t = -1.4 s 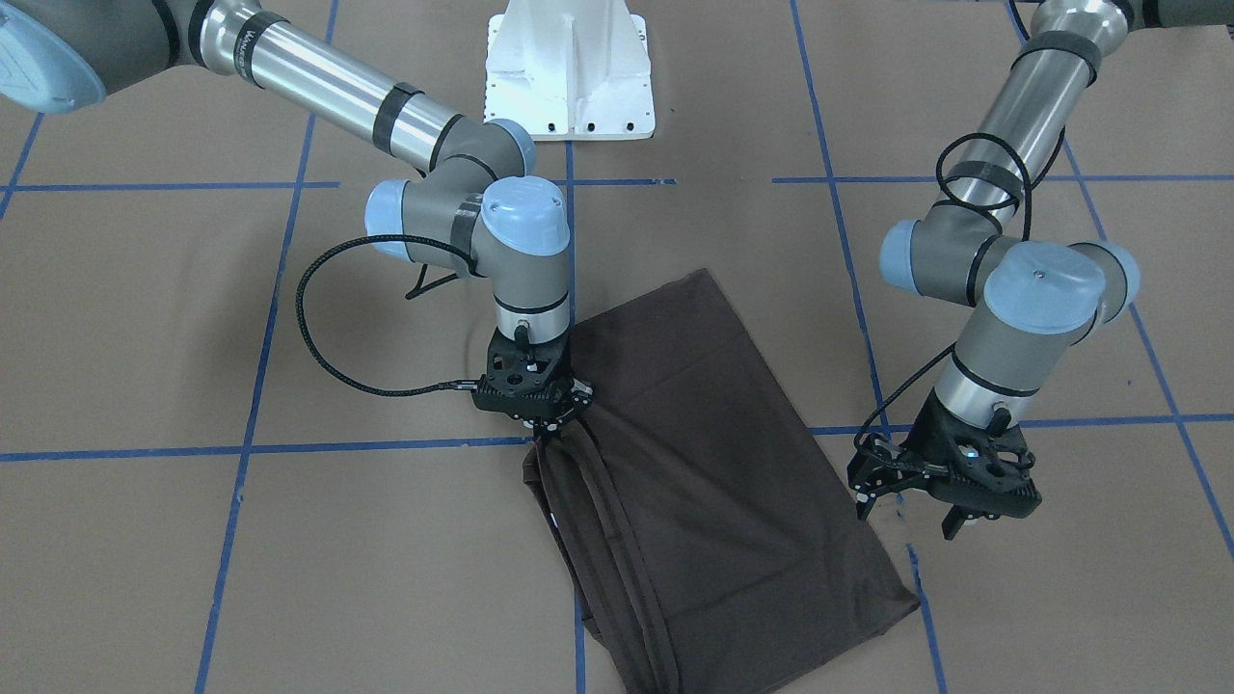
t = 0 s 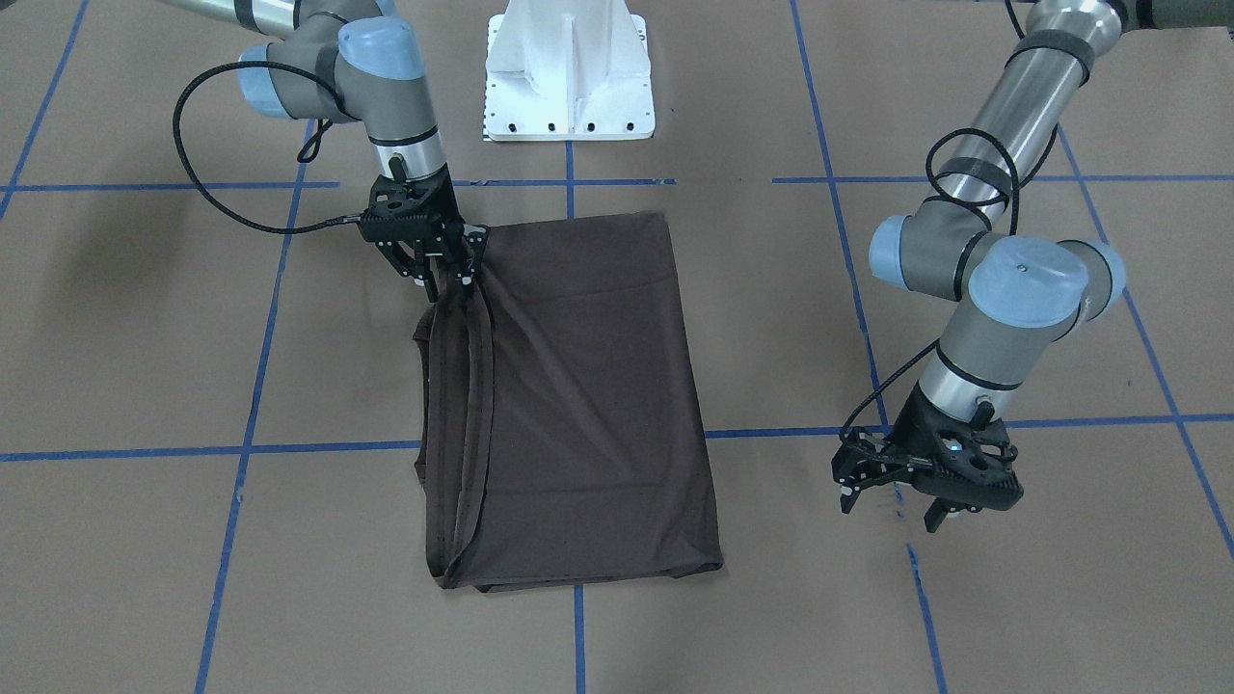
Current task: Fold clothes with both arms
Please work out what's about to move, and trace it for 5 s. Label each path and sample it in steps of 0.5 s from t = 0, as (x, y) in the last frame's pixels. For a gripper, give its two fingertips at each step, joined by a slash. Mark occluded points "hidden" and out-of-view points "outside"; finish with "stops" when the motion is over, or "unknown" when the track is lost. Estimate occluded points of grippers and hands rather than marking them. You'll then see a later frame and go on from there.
robot's left gripper: (923, 526)/(846, 508) (921, 524)/(844, 506) (919, 522)/(842, 504) (917, 522)/(841, 503) (915, 521)/(839, 504) (912, 519)/(835, 502) (851, 480)/(779, 462) (728, 326)/(670, 314) (670, 242)/(643, 240) (660, 221)/(635, 220) (662, 219)/(637, 219)
robot's right gripper: (461, 300)/(439, 301) (489, 266)/(425, 272) (479, 265)/(448, 269) (462, 269)/(462, 269) (434, 270)/(434, 270) (442, 262)/(416, 263) (470, 245)/(408, 256) (457, 252)/(393, 265) (447, 259)/(383, 271) stops

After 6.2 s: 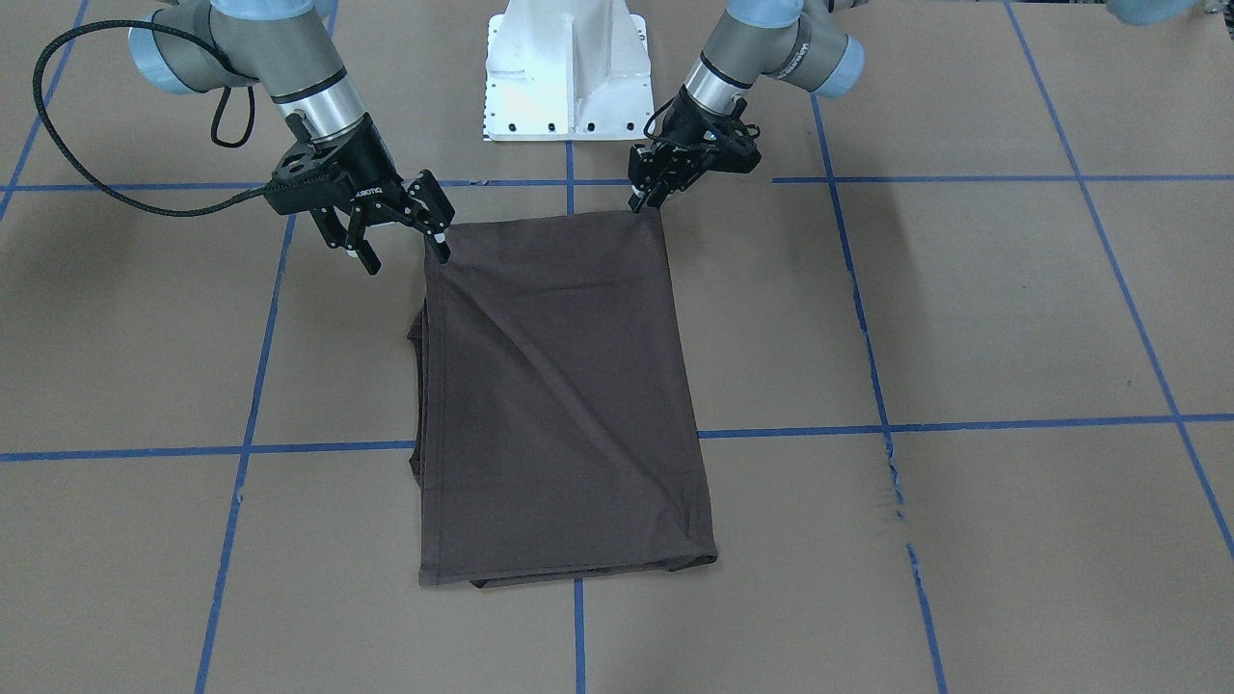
robot's right gripper: (444, 261)/(380, 273) (444, 261)/(380, 273) (443, 262)/(378, 273) (441, 262)/(377, 273) (440, 263)/(376, 273) (440, 264)/(376, 273) (463, 255)/(410, 242) (482, 240)/(442, 220) (481, 248)/(443, 227) (483, 257)/(445, 235) (486, 261)/(449, 240)

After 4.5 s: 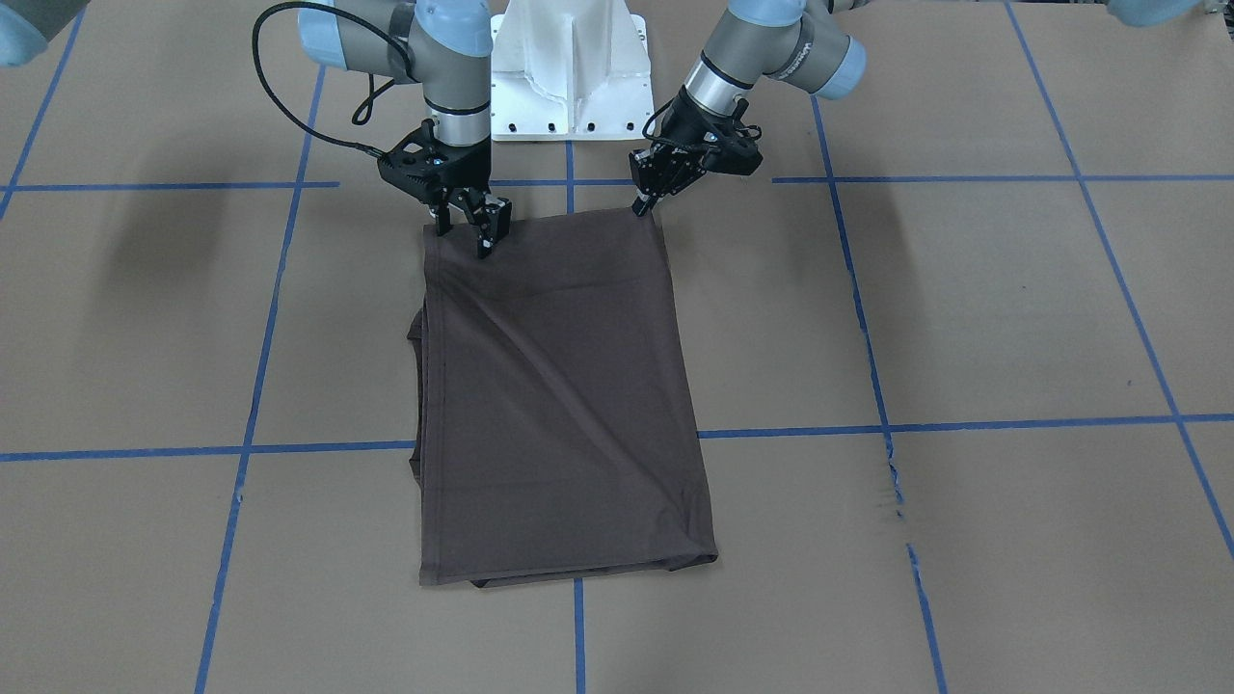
dark brown shirt: (559, 401) (559, 401) (559, 401) (558, 399) (558, 363) (558, 306) (559, 250) (561, 261) (564, 297) (564, 316) (563, 320)
robot's left gripper: (638, 215)/(637, 215) (639, 215)/(637, 215) (639, 215)/(638, 215) (639, 214)/(637, 214) (638, 213)/(636, 213) (633, 177)/(632, 177) (651, 73)/(650, 72) (643, 87)/(642, 87) (657, 180)/(655, 180) (674, 254)/(673, 254) (684, 314)/(682, 314)
robot's right gripper: (483, 256)/(445, 235) (486, 261)/(448, 239) (487, 262)/(452, 242) (479, 261)/(462, 251) (478, 256)/(476, 254) (486, 227)/(485, 226) (467, 126)/(465, 125) (470, 146)/(468, 145) (485, 242)/(483, 241) (500, 297)/(498, 296) (504, 318)/(502, 317)

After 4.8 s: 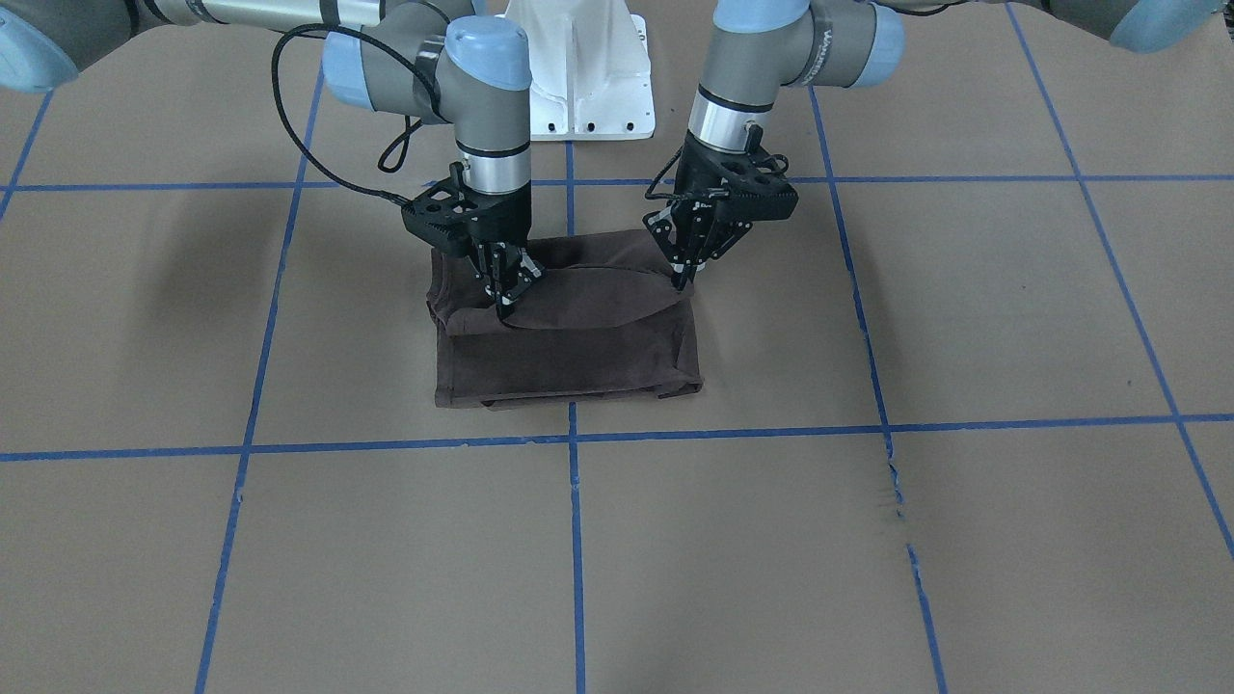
robot's left gripper: (681, 287)/(679, 287) (682, 334)/(681, 334) (685, 345)/(682, 346) (700, 328)/(656, 325) (726, 320)/(660, 311) (727, 320)/(661, 311) (726, 319)/(660, 310) (723, 321)/(658, 313) (715, 340)/(651, 337) (709, 347)/(646, 346) (740, 381)/(677, 384)
robot's right gripper: (504, 314)/(502, 313) (502, 320)/(500, 318) (499, 323)/(496, 322) (516, 330)/(487, 318) (572, 291)/(509, 279) (555, 316)/(489, 308) (497, 384)/(428, 372) (440, 430)/(367, 417) (435, 423)/(356, 413) stops

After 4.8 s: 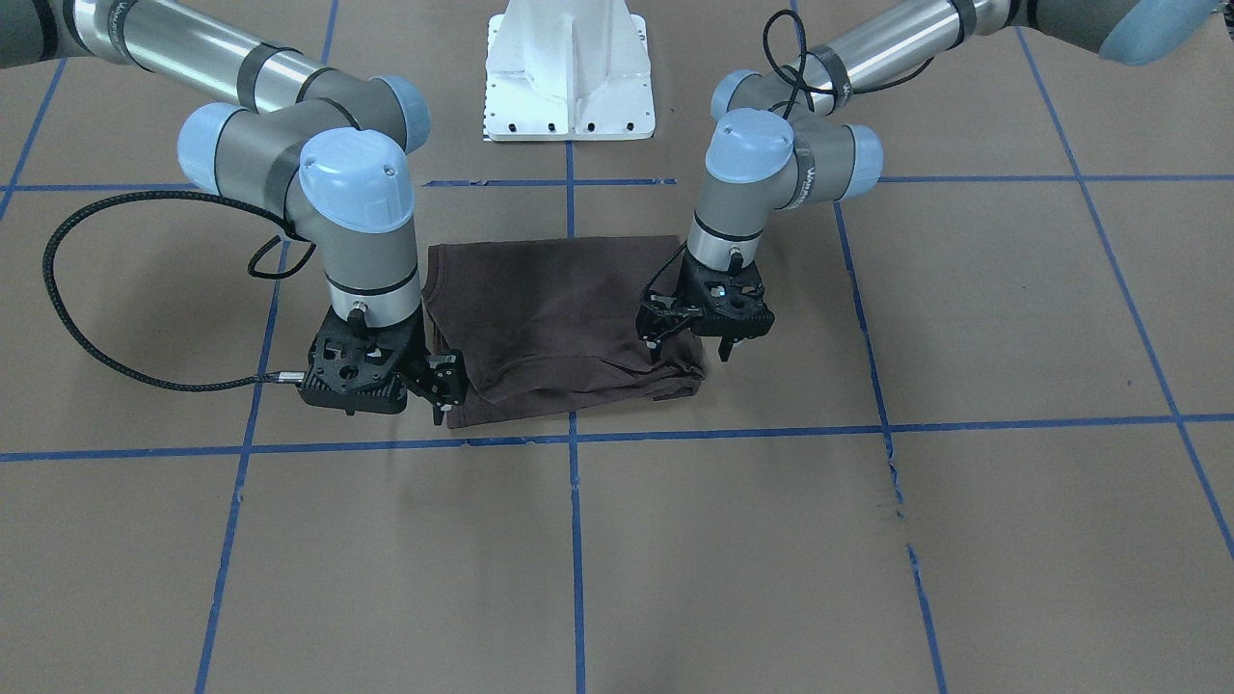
robot's left gripper: (719, 360)/(656, 360) (761, 404)/(697, 408) (777, 425)/(712, 427) (766, 411)/(699, 407) (840, 316)/(770, 299) (1035, 219)/(956, 198) (1186, 200)/(1113, 192) outside/(1171, 154) outside/(1180, 149) stops
robot's right gripper: (437, 419)/(357, 410) (436, 419)/(356, 410) (435, 418)/(356, 409) (415, 374)/(336, 372) (209, 326)/(121, 335) outside outside stops

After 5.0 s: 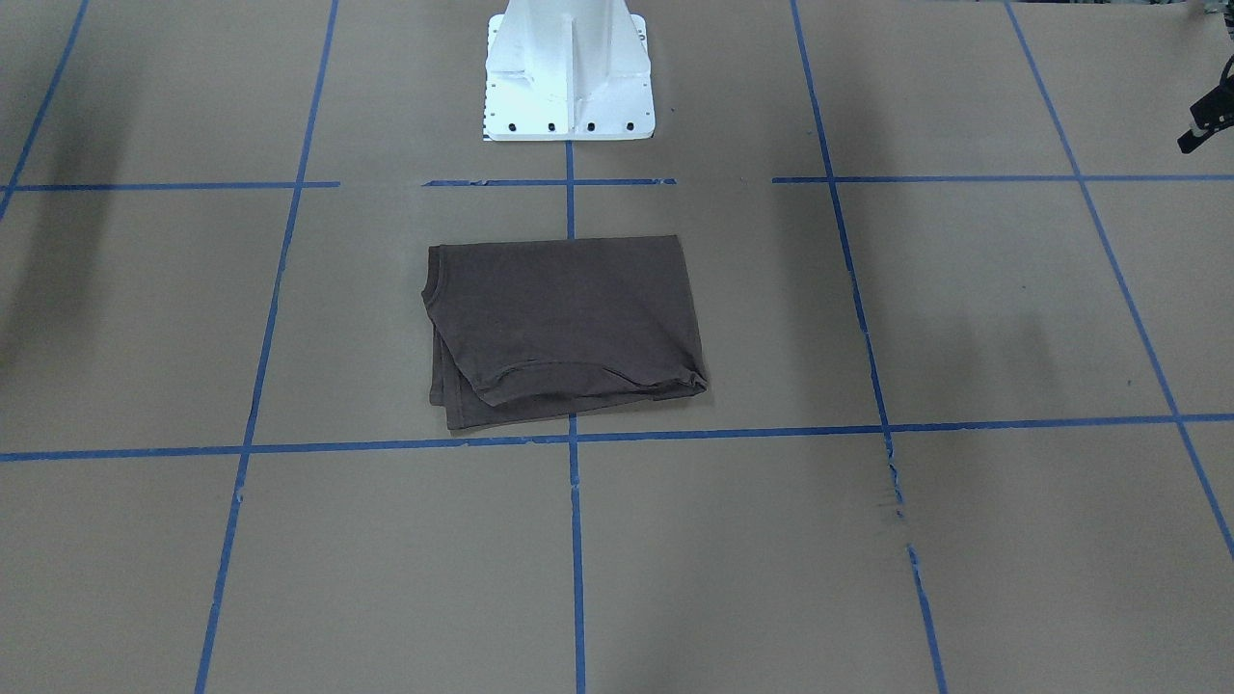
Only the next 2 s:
robot's left gripper: outside/(1182, 150) outside/(1190, 148) outside/(1201, 147) outside/(1213, 149) outside/(1220, 152)

